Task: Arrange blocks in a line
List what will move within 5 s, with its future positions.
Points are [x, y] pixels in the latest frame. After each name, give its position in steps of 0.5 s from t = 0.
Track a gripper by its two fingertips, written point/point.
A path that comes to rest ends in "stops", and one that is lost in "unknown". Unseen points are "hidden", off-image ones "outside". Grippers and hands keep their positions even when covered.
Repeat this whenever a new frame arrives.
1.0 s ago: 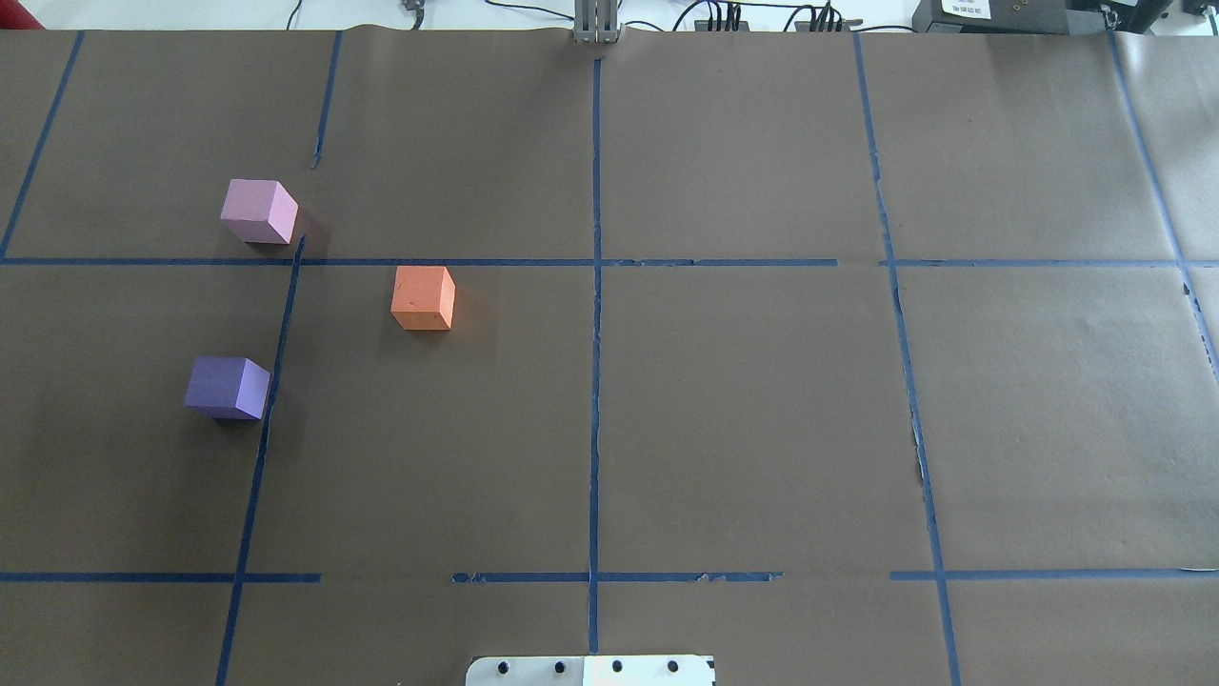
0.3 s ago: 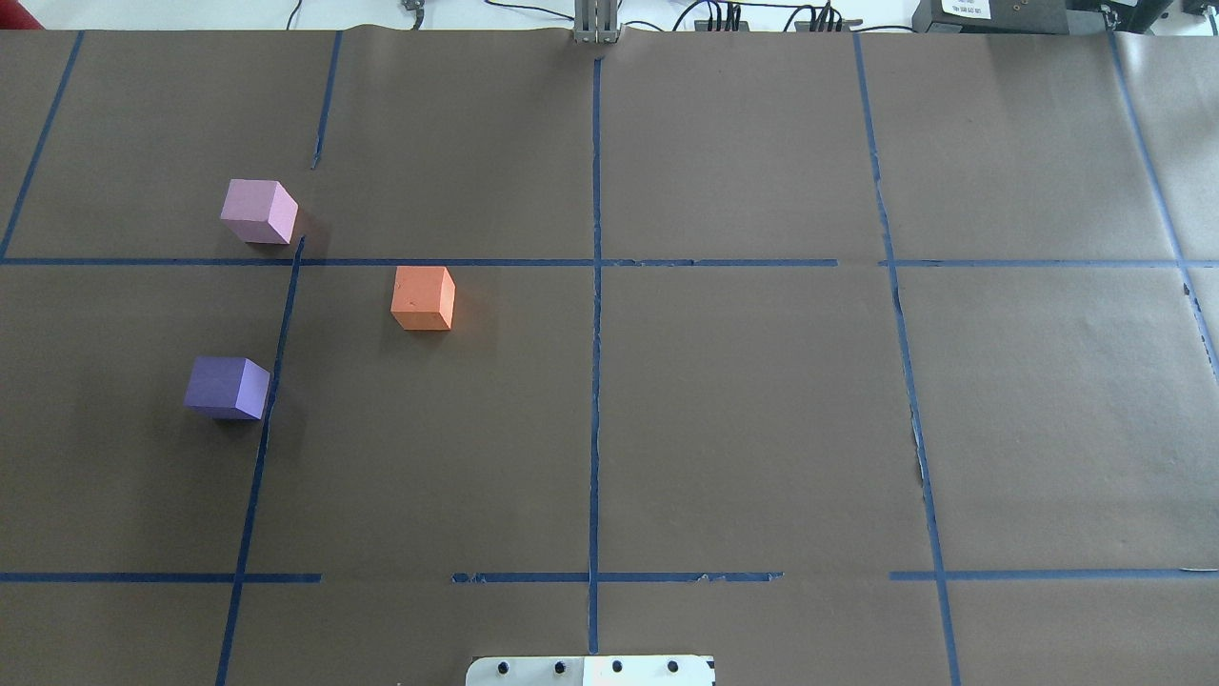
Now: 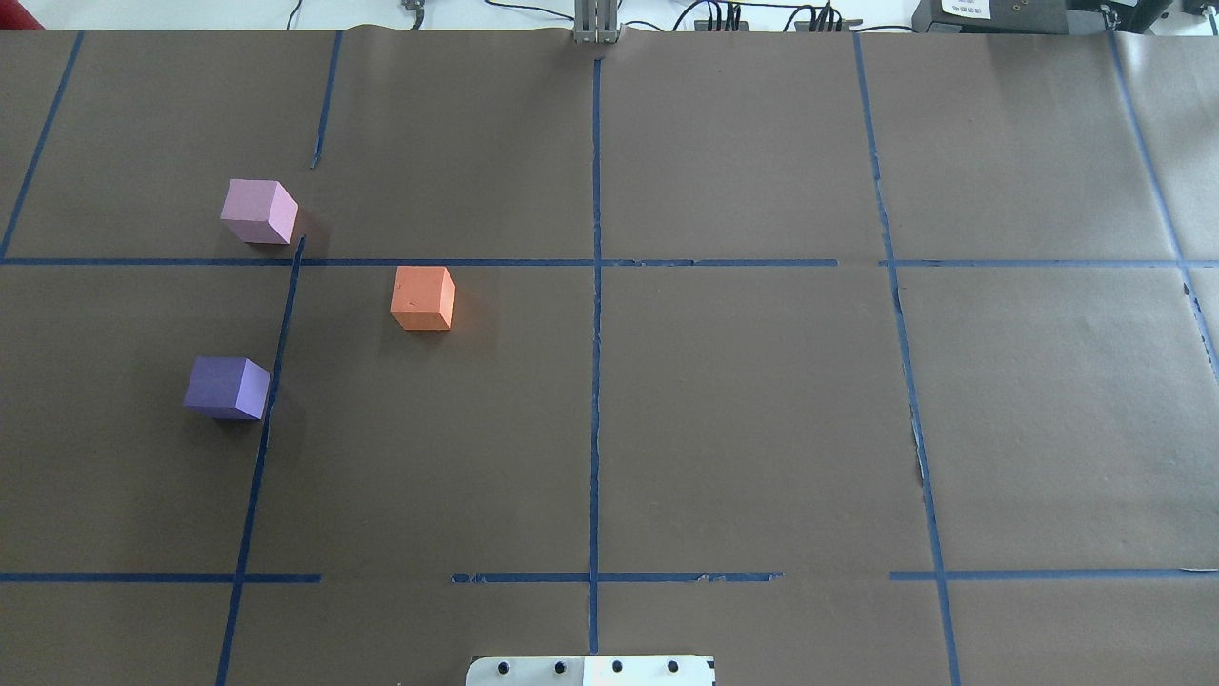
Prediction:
orange cube: [423, 297] [423, 297] [423, 297] [423, 297] [423, 297] [423, 297] [354, 297] [273, 296] [240, 298] stops
robot's left gripper: outside [58, 160]/[117, 188] [275, 219]/[341, 227] [373, 261]/[441, 257] [384, 285]/[451, 281] [394, 307]/[458, 305] [345, 278]/[386, 277] [226, 289]/[265, 292] [226, 309]/[265, 310] [199, 294]/[268, 292] [73, 210]/[147, 214]

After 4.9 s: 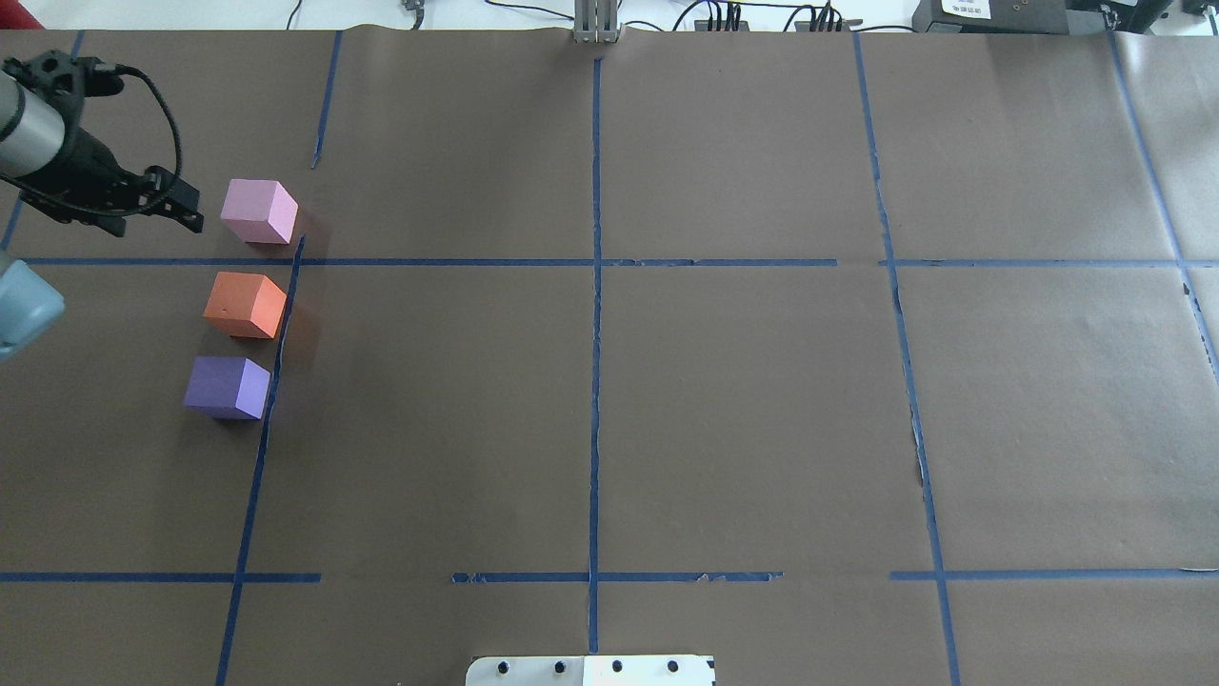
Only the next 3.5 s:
robot's left gripper: [124, 232]/[197, 230] outside outside outside outside stops

